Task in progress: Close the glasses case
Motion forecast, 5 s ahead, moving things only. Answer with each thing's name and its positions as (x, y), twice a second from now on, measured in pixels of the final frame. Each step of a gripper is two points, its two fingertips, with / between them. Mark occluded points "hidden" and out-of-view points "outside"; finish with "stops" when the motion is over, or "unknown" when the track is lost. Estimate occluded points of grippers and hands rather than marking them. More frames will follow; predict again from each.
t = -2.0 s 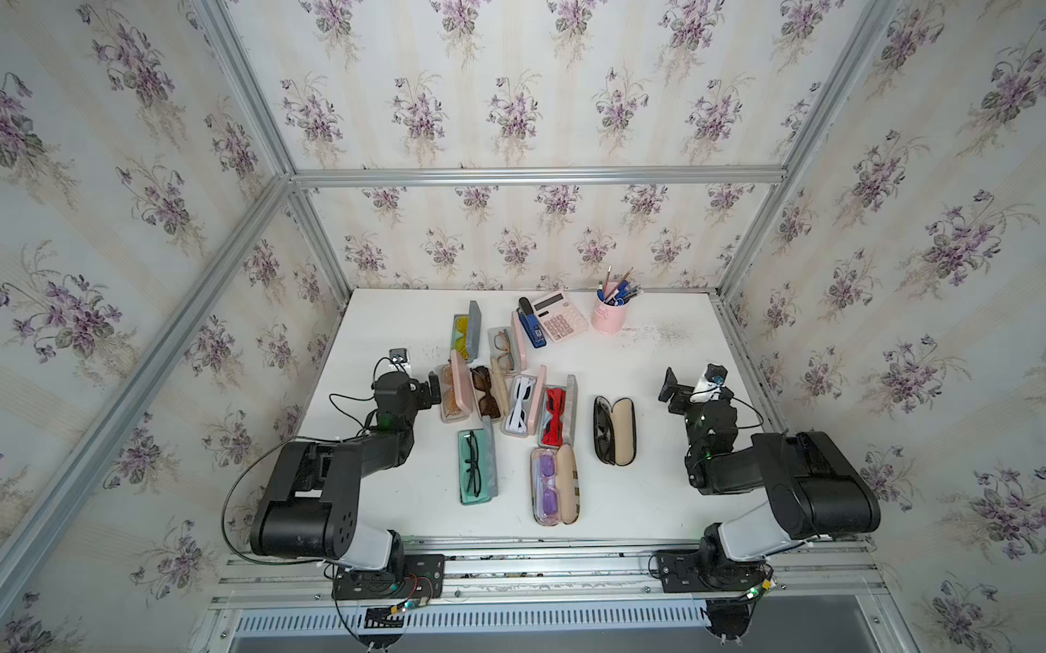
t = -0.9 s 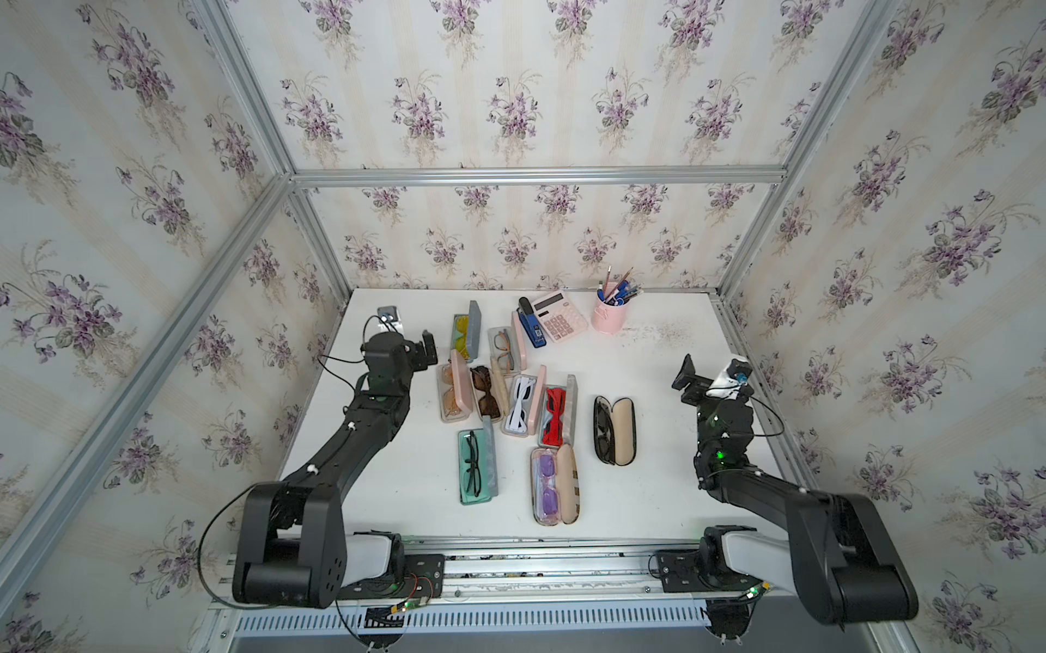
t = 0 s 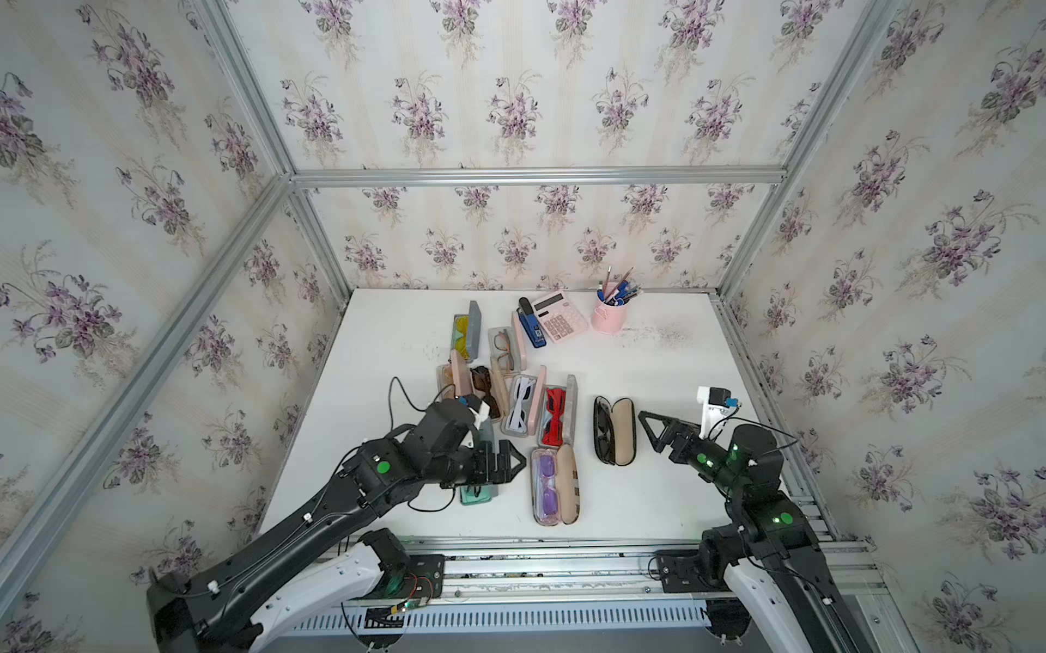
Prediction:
robot's left gripper: (486, 466)/(525, 461) (516, 502)/(549, 498) (511, 493)/(540, 488) (506, 490)/(530, 485) (509, 489)/(533, 485) (517, 487)/(539, 484) (521, 486)/(539, 484) (525, 485)/(543, 483) (535, 480)/(554, 479) (535, 487)/(549, 487) (535, 489)/(546, 488)
robot's right gripper: (641, 414)/(663, 420) (617, 458)/(637, 462) (598, 471)/(620, 473) (586, 475)/(609, 475) (586, 474)/(609, 474) (589, 476)/(612, 476) (585, 475)/(609, 475) (582, 475)/(605, 475) (581, 475)/(604, 474) (581, 477)/(603, 476) (576, 482)/(597, 481)

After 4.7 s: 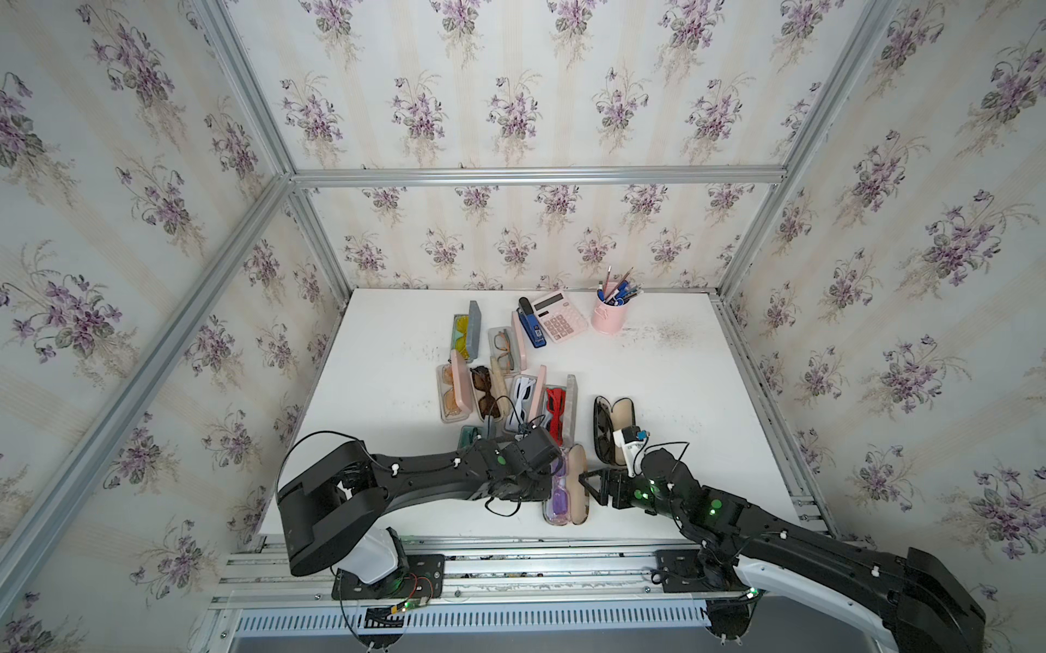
plaid case with purple glasses: (565, 485) (561, 485) (558, 485) (557, 485) (557, 485) (553, 483) (548, 482) (543, 481) (538, 480) stops
robot's left gripper: (534, 489)/(547, 488) (535, 489)/(545, 489) (533, 491)/(542, 491) (533, 492)/(541, 491) (535, 492)/(542, 492) (533, 493)/(539, 493) (530, 491)/(536, 491) (527, 490)/(533, 490) (524, 491)/(530, 490) stops
robot's right gripper: (580, 478)/(602, 477) (574, 482)/(593, 481) (573, 484)/(591, 482) (570, 485)/(585, 483) (568, 485)/(576, 484) (564, 481)/(571, 480) (557, 478)/(564, 477) (550, 477)/(558, 476) (545, 478)/(553, 476) (540, 479)/(548, 477) (533, 481)/(542, 479)

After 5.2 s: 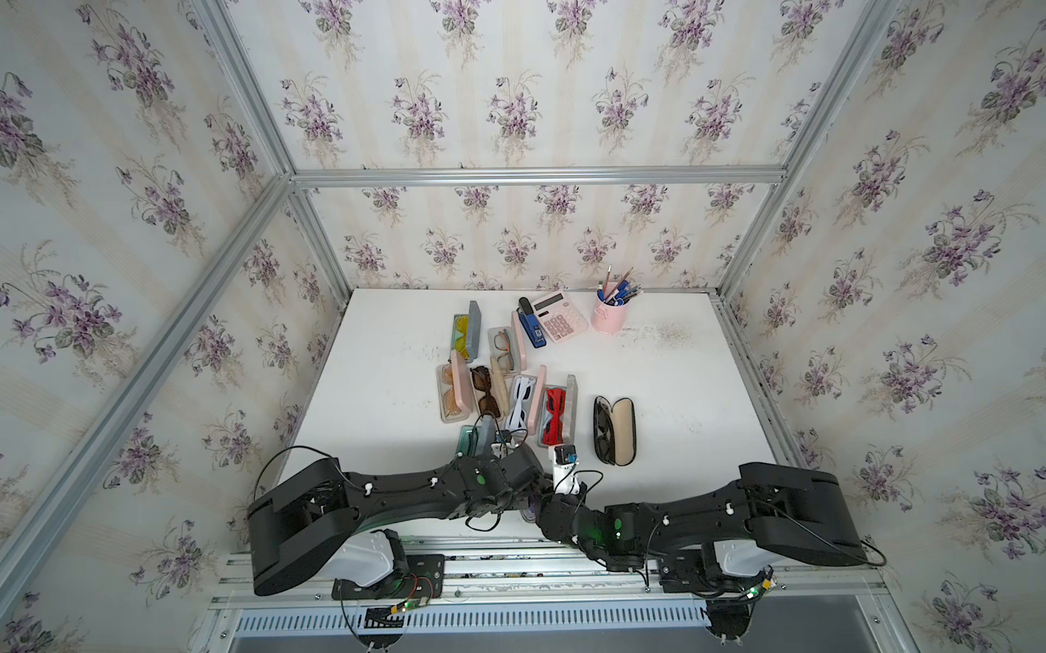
robot's left gripper: (515, 492)/(521, 492) (512, 494)/(518, 493) (512, 493)/(518, 493) (513, 492)/(519, 492) (512, 493)/(518, 493) (529, 483)/(536, 483) (536, 480)/(544, 480) (532, 487)/(539, 486) (529, 489)/(535, 488) (522, 493)/(536, 492) (517, 492)/(542, 492)
robot's right gripper: (530, 483)/(538, 481) (525, 486)/(533, 483) (525, 486)/(534, 484) (519, 493)/(529, 490) (516, 503)/(531, 500) (519, 535)/(545, 525) (520, 531)/(547, 522) (532, 520)/(558, 514) (527, 512)/(552, 508) (535, 506)/(551, 504) (540, 503)/(559, 500)

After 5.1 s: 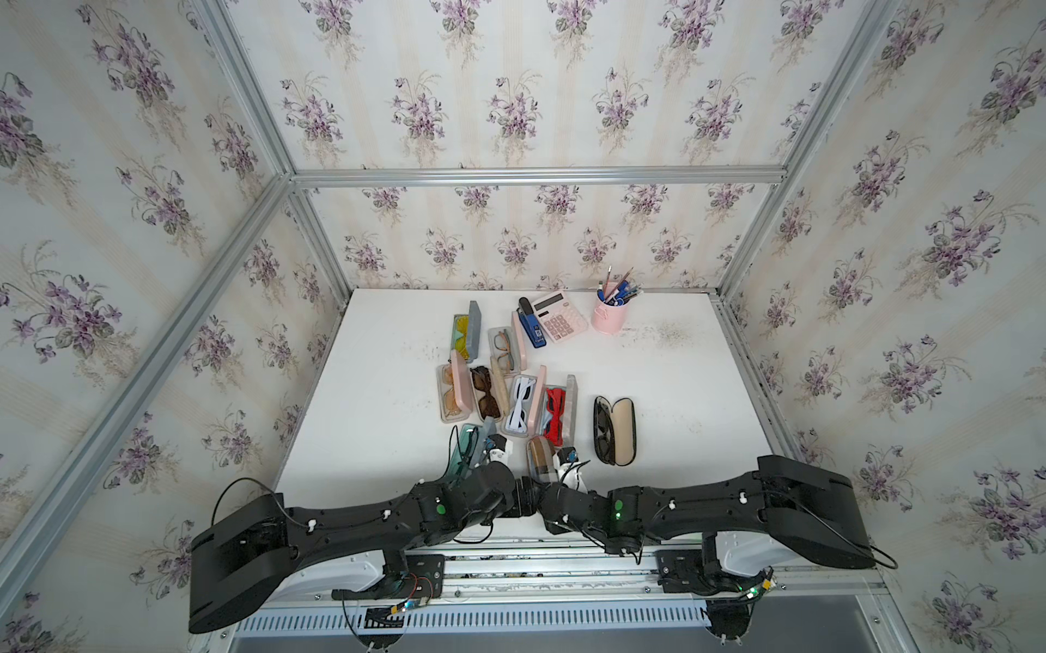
robot's left gripper: (516, 491)/(544, 490) (506, 494)/(534, 491) (500, 495)/(529, 490) (490, 487)/(521, 481) (484, 487)/(515, 481) (480, 488)/(511, 481) (479, 490)/(511, 484) (486, 488)/(519, 483) (515, 480)/(548, 478) (560, 463)/(595, 468) (585, 455)/(616, 459)
robot's right gripper: (541, 504)/(561, 501) (538, 500)/(567, 494) (534, 496)/(563, 489) (532, 495)/(563, 481) (525, 499)/(554, 480) (533, 496)/(550, 483) (539, 494)/(561, 480) (541, 494)/(570, 477) (579, 469)/(611, 463) (625, 440)/(655, 447) (626, 444)/(652, 452)

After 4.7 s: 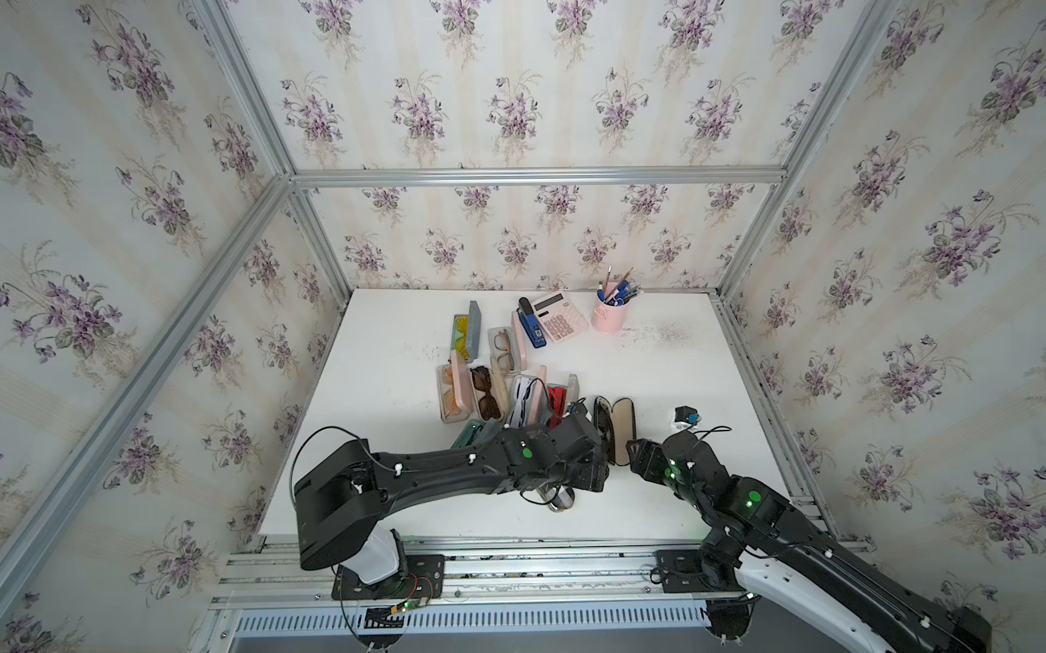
robot's left gripper: (574, 465)/(607, 471) (589, 448)/(617, 452) (587, 440)/(609, 441) (582, 434)/(597, 435) (592, 433)/(602, 433) (584, 440)/(595, 441) (583, 442)/(594, 442) (584, 441)/(593, 442) (584, 442)/(592, 442) (576, 445)/(593, 447) (567, 446)/(595, 448)
robot's right gripper: (629, 443)/(657, 451) (625, 445)/(649, 453) (626, 445)/(647, 451) (623, 443)/(642, 448) (620, 438)/(633, 441) (621, 433)/(633, 435) (618, 435)/(624, 436) (612, 429)/(613, 429) (605, 429)/(606, 429) (602, 433)/(602, 433) (599, 437)/(600, 437)

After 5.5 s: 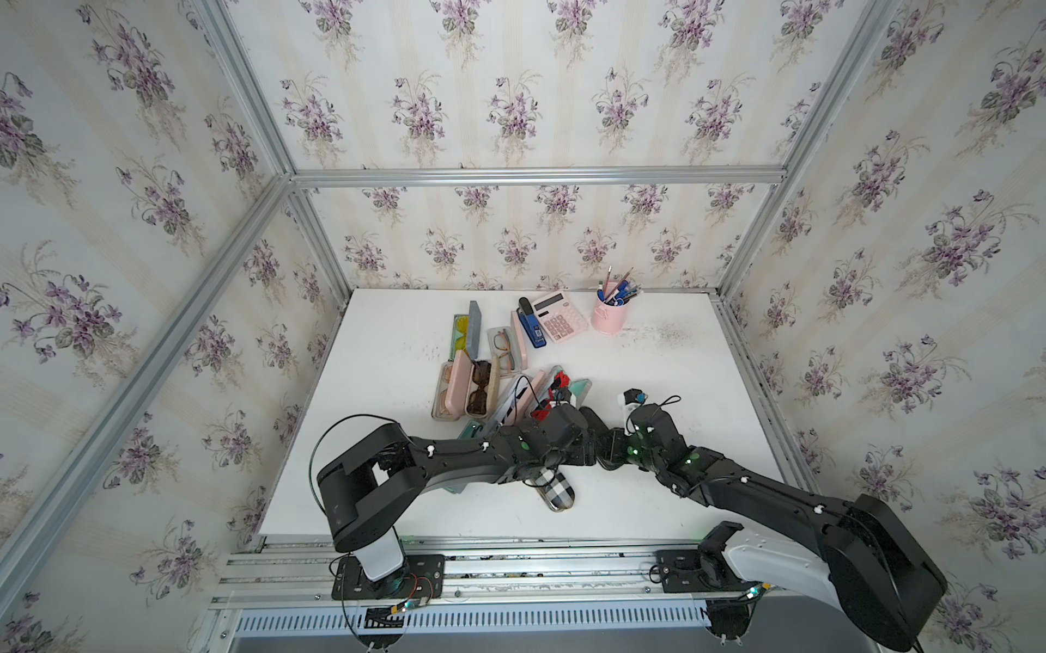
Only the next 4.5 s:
robot's left gripper: (567, 441)/(598, 443) (557, 424)/(597, 425) (504, 423)/(544, 421) (495, 449)/(534, 447) (503, 448)/(540, 443) (506, 450)/(542, 444) stops
robot's right gripper: (600, 437)/(601, 437) (599, 429)/(615, 430) (594, 440)/(614, 439) (568, 454)/(588, 454) (555, 435)/(573, 439) (553, 420)/(568, 425) (556, 422)/(565, 425) (568, 426)/(575, 427) (586, 429)/(595, 429) (586, 429)/(595, 427)

